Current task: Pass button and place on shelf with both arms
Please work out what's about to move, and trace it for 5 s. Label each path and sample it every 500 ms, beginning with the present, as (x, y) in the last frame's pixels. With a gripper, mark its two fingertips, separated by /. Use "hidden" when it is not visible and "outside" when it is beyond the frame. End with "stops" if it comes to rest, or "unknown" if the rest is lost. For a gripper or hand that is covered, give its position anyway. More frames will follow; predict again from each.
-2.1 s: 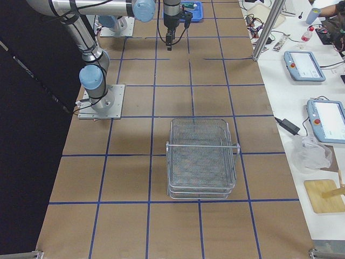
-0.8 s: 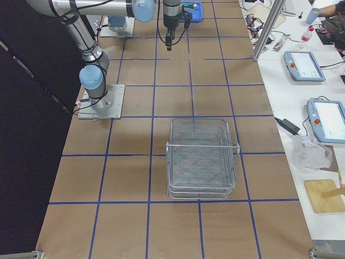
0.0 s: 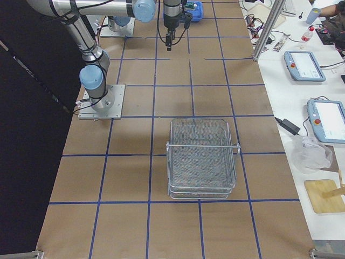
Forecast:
robot's left gripper: (182, 4)/(184, 9) (183, 6)/(184, 11) (184, 8)/(184, 11) (186, 6)/(185, 9) (190, 6)/(189, 6) (193, 7)/(195, 5) (191, 9)/(194, 4) (187, 9)/(190, 3) (187, 9)/(190, 3) (187, 10)/(190, 4) (186, 12)/(189, 6)
robot's right gripper: (172, 40)/(169, 51) (172, 40)/(169, 51) (172, 41)/(169, 51) (173, 40)/(169, 51) (173, 40)/(170, 51) (174, 41)/(171, 52) (180, 39)/(173, 53) (183, 32)/(174, 46) (185, 29)/(175, 44) (184, 23)/(180, 40) (180, 16)/(185, 33)

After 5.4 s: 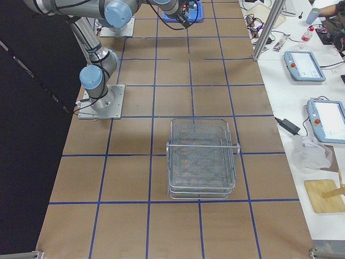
robot's left gripper: (186, 11)/(189, 6) (186, 12)/(189, 6) (186, 12)/(189, 6) (186, 12)/(188, 6) (185, 12)/(187, 7) (184, 12)/(187, 6) (184, 11)/(186, 5) (184, 11)/(187, 5) (185, 11)/outside (191, 14)/(197, 5) (192, 13)/(198, 11)
robot's right gripper: (173, 13)/(186, 25) (171, 15)/(186, 23) (173, 16)/(189, 21) (177, 15)/(193, 19) (176, 15)/(192, 18) (175, 15)/(191, 19) (177, 16)/(189, 19) (179, 16)/(187, 18) (181, 16)/(186, 18) (182, 20)/(188, 21) (189, 30)/(195, 32)

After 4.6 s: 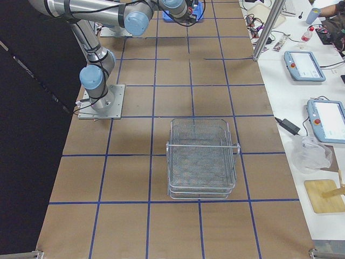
red push button: hidden hidden (199, 41) (198, 66) (197, 91) (194, 114) (192, 124) (191, 128) (194, 129) (197, 129) (197, 129)
robot's left gripper: (192, 13)/(198, 6) (191, 11)/(197, 11) outside outside outside outside outside stops
robot's right gripper: (183, 21)/(189, 23) (191, 33)/(196, 35) (194, 50)/(199, 53) (192, 72)/(197, 75) (189, 95)/(193, 99) (184, 115)/(186, 121) (183, 125)/(184, 130) (184, 122)/(186, 134) (183, 109)/(184, 125) (184, 75)/(185, 89) (181, 47)/(181, 59)

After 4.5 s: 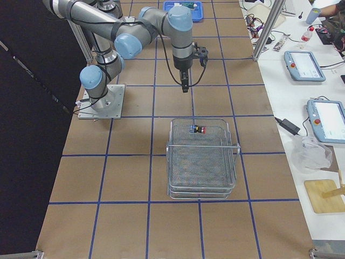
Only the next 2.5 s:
robot's right gripper: (184, 77)/(185, 91) (181, 49)/(182, 61) (172, 39)/(172, 50) (168, 39)/(168, 49) stops

